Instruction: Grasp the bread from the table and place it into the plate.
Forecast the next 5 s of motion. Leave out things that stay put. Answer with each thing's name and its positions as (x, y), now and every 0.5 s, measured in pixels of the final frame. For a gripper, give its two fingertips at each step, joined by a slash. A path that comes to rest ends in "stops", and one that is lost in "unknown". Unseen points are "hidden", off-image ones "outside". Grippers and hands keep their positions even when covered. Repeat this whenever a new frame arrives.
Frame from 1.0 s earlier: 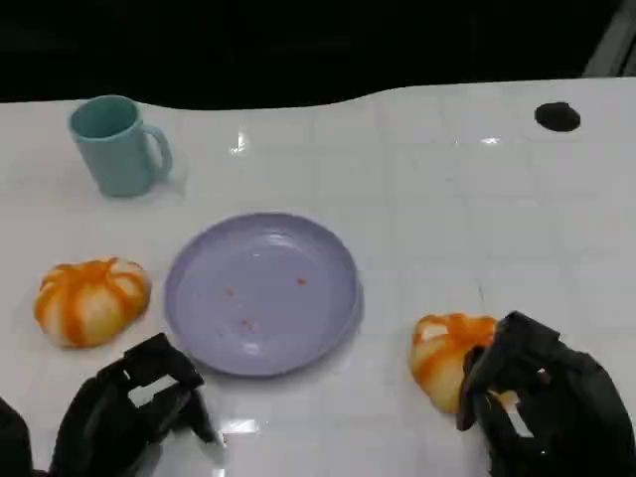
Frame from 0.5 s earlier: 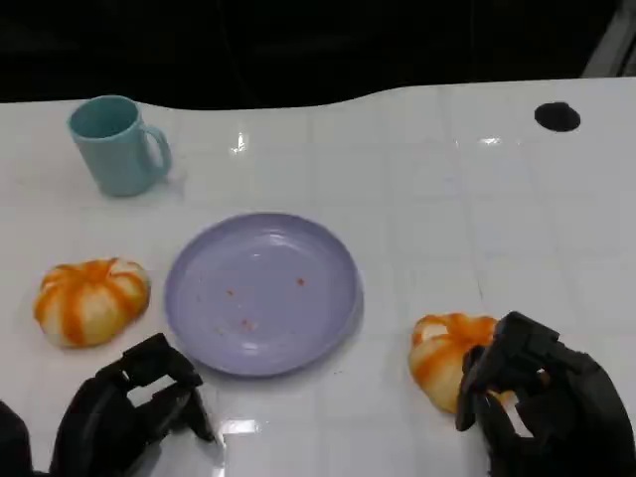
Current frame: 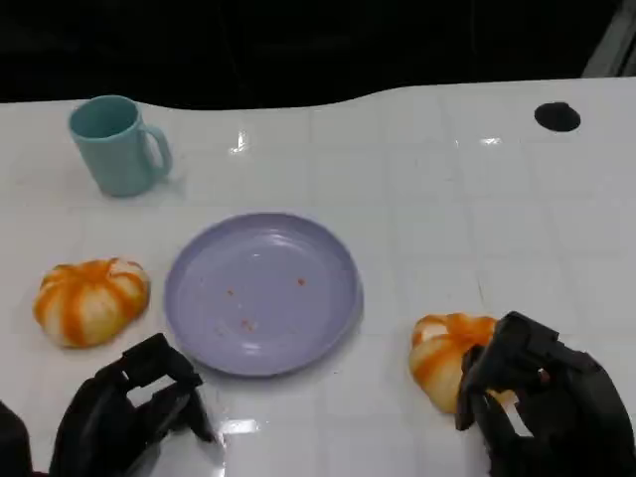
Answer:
orange striped bread roll: (467, 364) (467, 364) (467, 364) (467, 364) (467, 364) (467, 364) (460, 359) (453, 350) (446, 338) (416, 319) (369, 292)
right gripper: (474, 394)/(461, 427) (468, 393)/(433, 350) (487, 427)/(421, 323) (492, 436)/(415, 331) (487, 418)/(419, 319) (484, 413)/(425, 321) (471, 405)/(418, 322) (458, 389)/(414, 323) (450, 380)/(418, 321) (423, 367)/(397, 307) (380, 343)/(356, 281)

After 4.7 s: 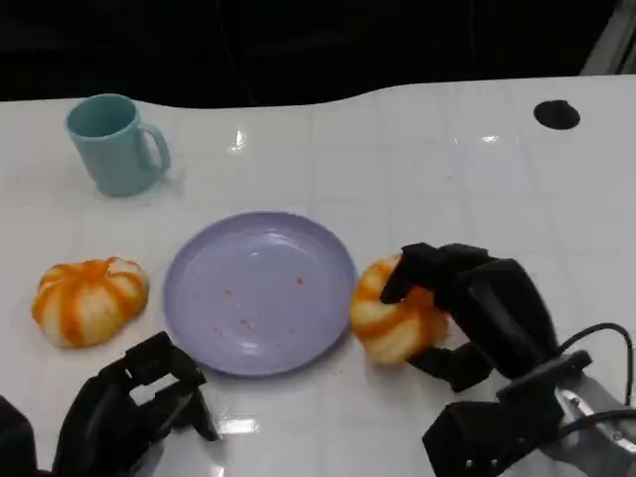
orange striped bread roll: (399, 309) (349, 280) (305, 268) (264, 290) (233, 314) (236, 315) stops
left gripper: (214, 439)/(203, 382) (215, 439)/(204, 381) (216, 438)/(205, 381) (217, 439)/(206, 381) (219, 439)/(208, 382) (219, 440)/(208, 382) (220, 440)/(209, 383) (222, 442)/(212, 386) (225, 445)/(215, 390) (224, 446)/(216, 394) (223, 447)/(215, 396)
right gripper: (408, 360)/(384, 299) (361, 332)/(337, 269) (320, 317)/(294, 253) (292, 316)/(261, 245) (289, 312)/(257, 233) (313, 322)/(284, 237) (338, 332)/(312, 242) (402, 363)/(382, 336) (467, 404)/(454, 441) (478, 400)/(458, 440) (482, 396)/(461, 435)

